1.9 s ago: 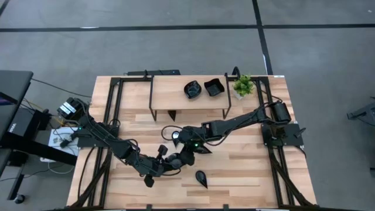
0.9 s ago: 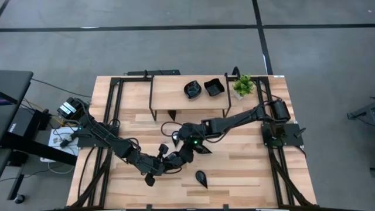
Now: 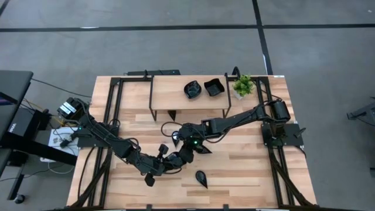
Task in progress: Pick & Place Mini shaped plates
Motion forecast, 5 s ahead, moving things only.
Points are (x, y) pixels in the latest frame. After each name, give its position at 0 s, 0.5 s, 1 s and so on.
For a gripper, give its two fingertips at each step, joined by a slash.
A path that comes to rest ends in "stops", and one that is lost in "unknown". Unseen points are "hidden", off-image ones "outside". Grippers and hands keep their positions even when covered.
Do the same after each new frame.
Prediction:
robot's left gripper: (173, 169)/(173, 169) (173, 169)/(172, 169) (173, 168)/(173, 169) (174, 166)/(172, 170) (174, 166)/(172, 171) (174, 166)/(172, 172) (174, 166)/(172, 172) (173, 168)/(170, 176) stops

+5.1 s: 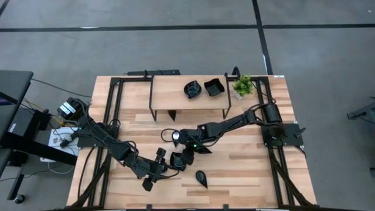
robot's left gripper: (172, 170)/(169, 177) (172, 170)/(169, 177) (171, 166)/(169, 174) (153, 150)/(152, 158) (146, 138)/(145, 145) (144, 142)/(142, 149) (145, 138)/(144, 145) (146, 131)/(146, 138) (144, 147)/(141, 154) stops

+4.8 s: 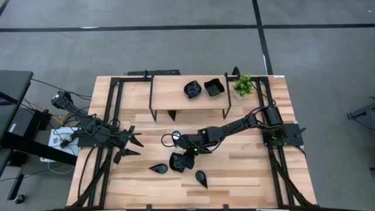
black leaf-shaped mini bowl: (178, 162) (178, 162) (180, 165) (180, 166) (180, 166) (180, 167) (182, 170) (176, 167) (169, 155) (169, 133) (176, 112)
robot's right gripper: (183, 160)/(184, 156) (183, 158)/(185, 154) (181, 161)/(183, 157) (181, 162)/(183, 158) (182, 161)/(182, 159) (183, 161)/(183, 160) (183, 162)/(183, 162) (179, 161)/(179, 161) (171, 147)/(171, 147) (172, 124)/(172, 124) (182, 96)/(183, 96)

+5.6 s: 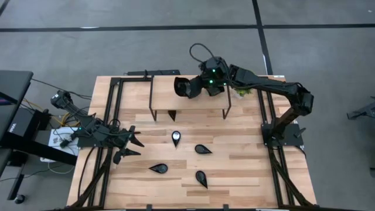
black leaf-shaped mini bowl: (183, 87) (187, 81) (191, 85) (191, 86) (192, 86) (192, 86) (192, 86) (193, 87) stops
robot's right gripper: (189, 82)/(189, 82) (195, 77)/(195, 77) (199, 82)/(200, 82) (199, 85)/(199, 85) (201, 87)/(201, 87) (202, 86)/(202, 86) (201, 84)/(201, 84) (199, 85)/(200, 85) stops

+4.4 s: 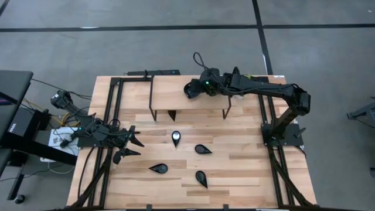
robot's left gripper: (144, 147)/(141, 154) (144, 147)/(141, 154) (144, 147)/(141, 154) (144, 147)/(141, 154) (144, 147)/(141, 154) (144, 147)/(141, 154) (144, 146)/(140, 153) (143, 132)/(139, 139) (156, 135)/(155, 142) (162, 138)/(161, 146) (162, 138)/(161, 146)
robot's right gripper: (198, 86)/(201, 86) (198, 84)/(200, 84) (212, 94)/(214, 93) (231, 130)/(231, 126) (231, 154)/(230, 150) (208, 173)/(208, 170) (212, 177)/(213, 174) (215, 160)/(215, 157) (220, 146)/(220, 143) (201, 158)/(201, 155) (199, 156)/(199, 154)

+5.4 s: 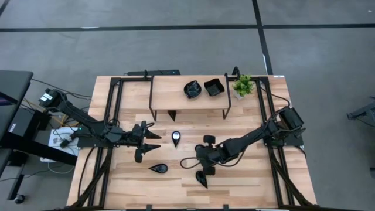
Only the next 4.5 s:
robot's right gripper: (200, 157)/(200, 154) (200, 154)/(200, 152) (199, 154)/(199, 151) (198, 152)/(198, 149) (198, 153)/(198, 150) (202, 152)/(202, 149) (209, 150)/(209, 147) (213, 148)/(213, 145) (217, 148)/(217, 146) (210, 146)/(211, 143)

